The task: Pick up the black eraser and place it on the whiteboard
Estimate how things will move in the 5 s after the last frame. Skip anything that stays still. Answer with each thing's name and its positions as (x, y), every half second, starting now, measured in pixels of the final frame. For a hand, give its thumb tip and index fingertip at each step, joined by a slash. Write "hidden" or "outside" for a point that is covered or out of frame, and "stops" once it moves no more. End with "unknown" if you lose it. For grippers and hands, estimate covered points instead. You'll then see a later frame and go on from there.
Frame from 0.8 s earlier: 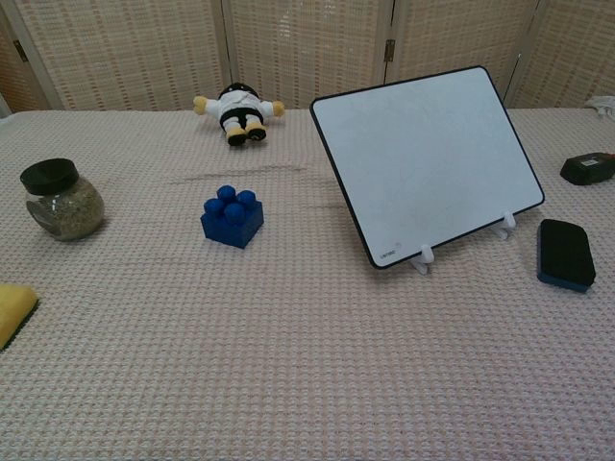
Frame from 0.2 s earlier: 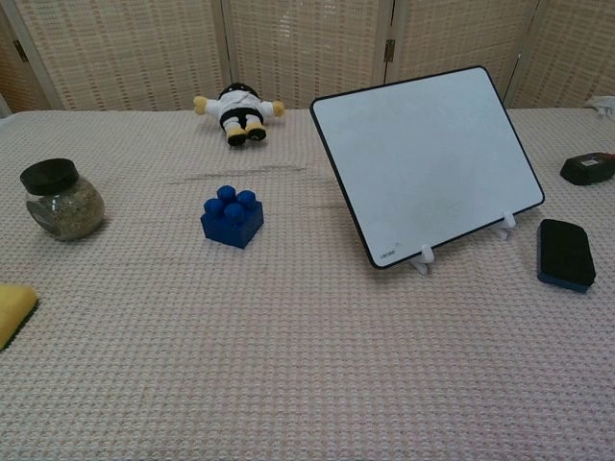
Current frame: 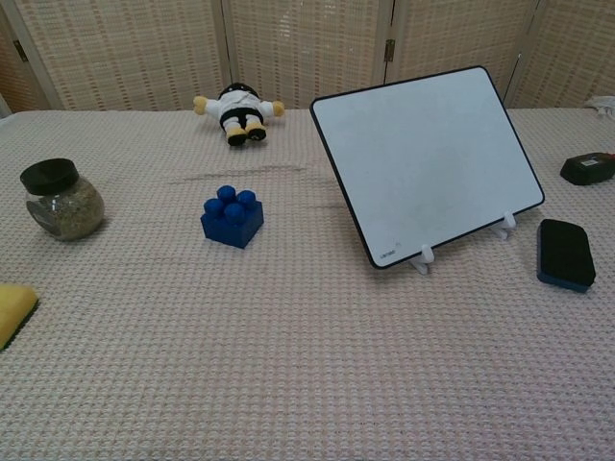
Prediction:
black eraser with blue base: (565, 255) (565, 255) (565, 255) (565, 255) (563, 255) (563, 241) (554, 200) (518, 146) (475, 141) (475, 145) (476, 147)
five-fingered robot hand: outside (613, 240)/(610, 193) (610, 259)/(568, 216) (603, 275)/(532, 235) (591, 283)/(522, 247) (589, 268)/(529, 234) (575, 228)/(527, 191) (526, 177)/(495, 133) (472, 169)/(451, 125) (483, 166)/(453, 90) (564, 169)/(538, 83)

